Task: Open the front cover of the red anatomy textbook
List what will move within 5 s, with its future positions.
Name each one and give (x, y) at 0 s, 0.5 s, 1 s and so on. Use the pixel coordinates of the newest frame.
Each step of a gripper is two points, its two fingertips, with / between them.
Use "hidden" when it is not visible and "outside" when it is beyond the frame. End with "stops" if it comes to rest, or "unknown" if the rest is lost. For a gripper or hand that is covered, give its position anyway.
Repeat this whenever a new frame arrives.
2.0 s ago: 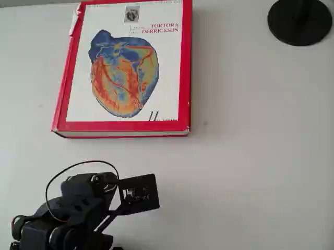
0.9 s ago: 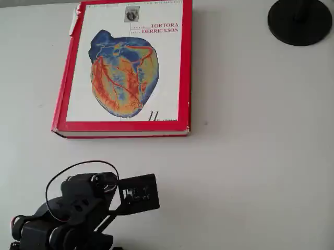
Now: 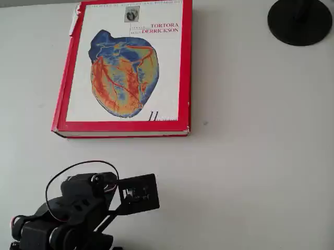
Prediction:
red anatomy textbook front cover: (125, 64) (125, 64) (125, 64) (125, 64) (125, 64) (123, 62) (114, 52) (94, 44) (60, 41) (34, 46) (19, 56)
black robot gripper: (114, 174)/(113, 192) (125, 153)/(128, 172) (128, 121)/(134, 150) (145, 107)/(150, 135) (157, 105)/(159, 133) (153, 99)/(155, 129) (132, 80)/(137, 113) (99, 56)/(109, 94) (67, 38)/(83, 80) outside outside

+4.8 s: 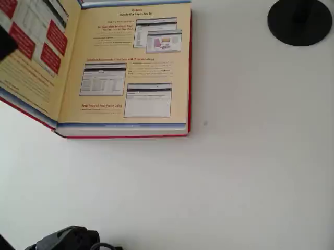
red anatomy textbook front cover: (22, 50) (15, 65) (12, 73) (14, 75) stops
black robot gripper: outside outside outside (77, 136)/(75, 166) (90, 149)/(88, 174) (111, 170)/(110, 189) (109, 173)/(109, 190) (101, 174)/(104, 190) stops

